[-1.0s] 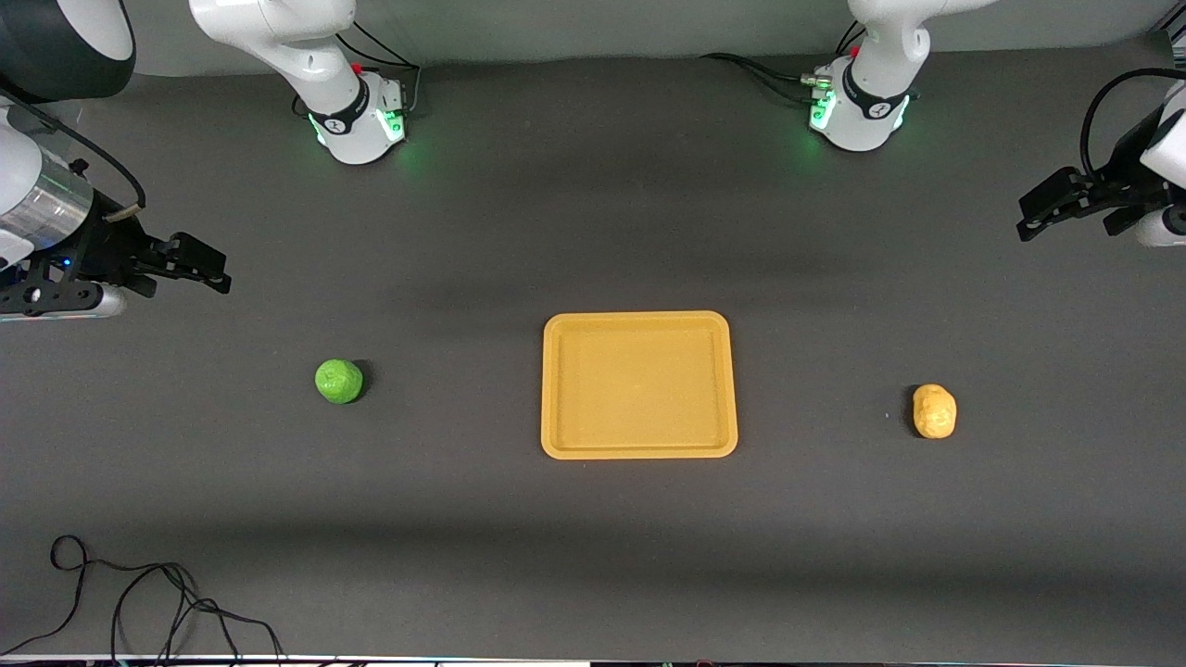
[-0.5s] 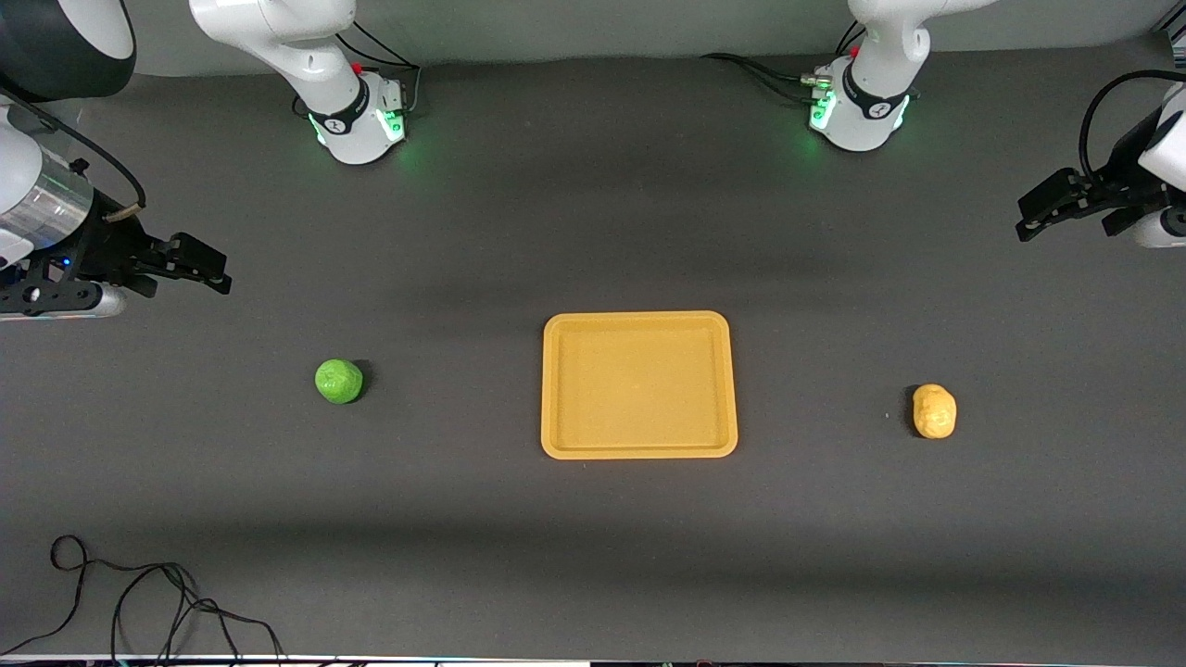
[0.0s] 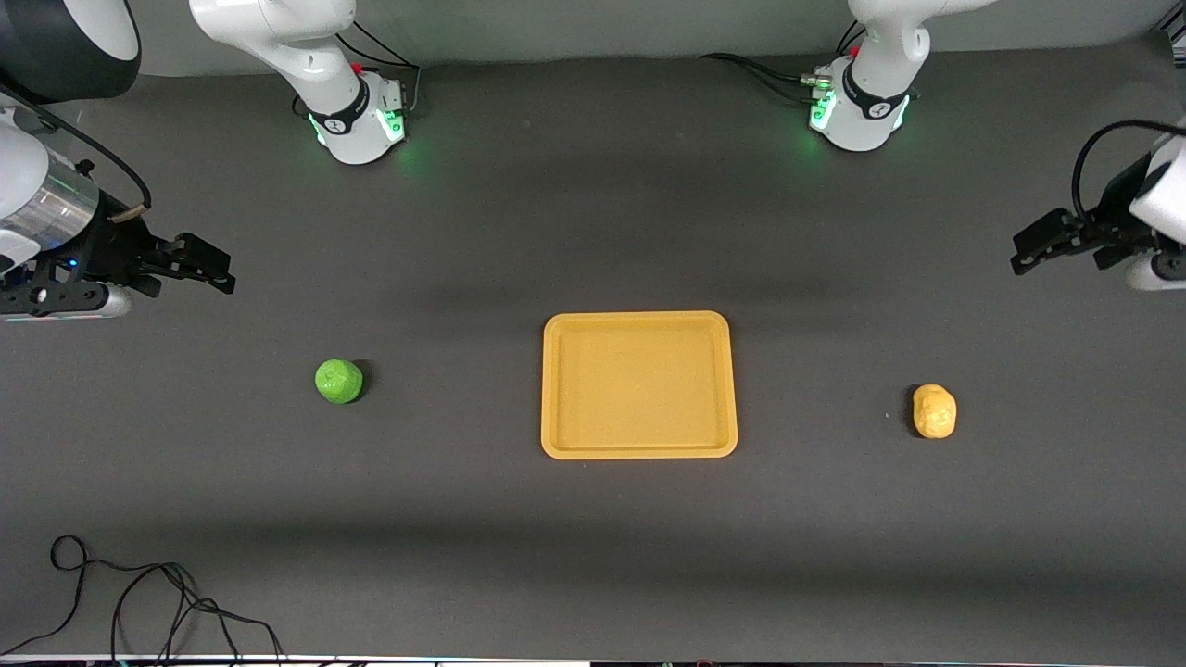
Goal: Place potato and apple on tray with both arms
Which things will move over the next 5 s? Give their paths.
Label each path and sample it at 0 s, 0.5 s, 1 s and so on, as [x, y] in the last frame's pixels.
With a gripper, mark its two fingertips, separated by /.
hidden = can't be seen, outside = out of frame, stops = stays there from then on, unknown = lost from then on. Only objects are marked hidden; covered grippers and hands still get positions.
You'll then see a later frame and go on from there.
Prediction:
robot's left gripper: [1019, 268]/[1096, 263] [996, 337]/[1065, 333] [957, 402]/[1014, 398] [922, 411]/[974, 410] [912, 412]/[954, 412] [917, 406]/[953, 404] [804, 370]/[843, 362] [694, 363]/[728, 356] [677, 366]/[709, 360] [673, 370]/[720, 361] [696, 385]/[747, 373]
robot's right gripper: [162, 290]/[230, 287] [209, 339]/[271, 336] [277, 374]/[330, 372] [304, 386]/[353, 384] [316, 385]/[364, 382] [314, 387]/[361, 383] [317, 387]/[364, 383] [322, 390]/[359, 387] [330, 389]/[345, 388] [322, 384]/[344, 382] [303, 385]/[354, 380]

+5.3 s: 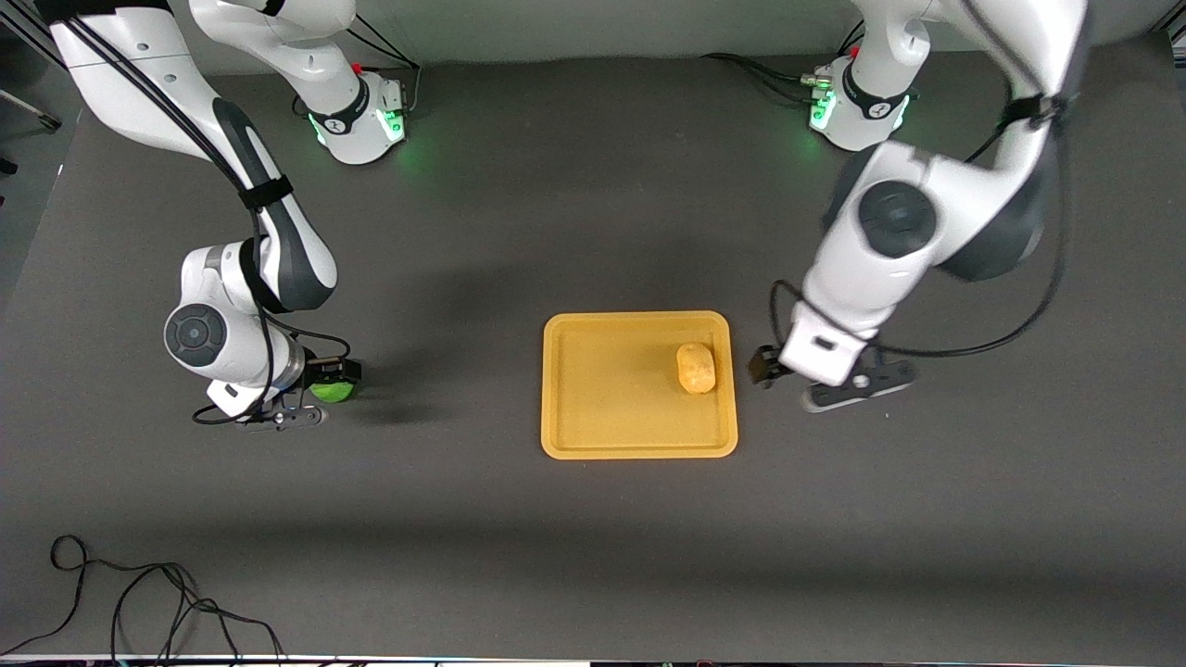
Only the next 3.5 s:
green apple: [332, 380] [338, 378] [362, 374] [496, 371] [595, 383] [611, 386] stops
robot's left gripper: [764, 383]/[823, 366] [917, 334]/[983, 322] [955, 314]/[1023, 307] [977, 306]/[1046, 301] [989, 294]/[1058, 292] [995, 296]/[1065, 293] [982, 292]/[1052, 289] [981, 295]/[1050, 292]
robot's right gripper: [301, 384]/[351, 379] [311, 385]/[352, 381] [339, 380]/[373, 378] [474, 367]/[508, 368] [583, 386]/[615, 393] [593, 386]/[628, 394] [550, 365]/[601, 380] [422, 351]/[485, 362]

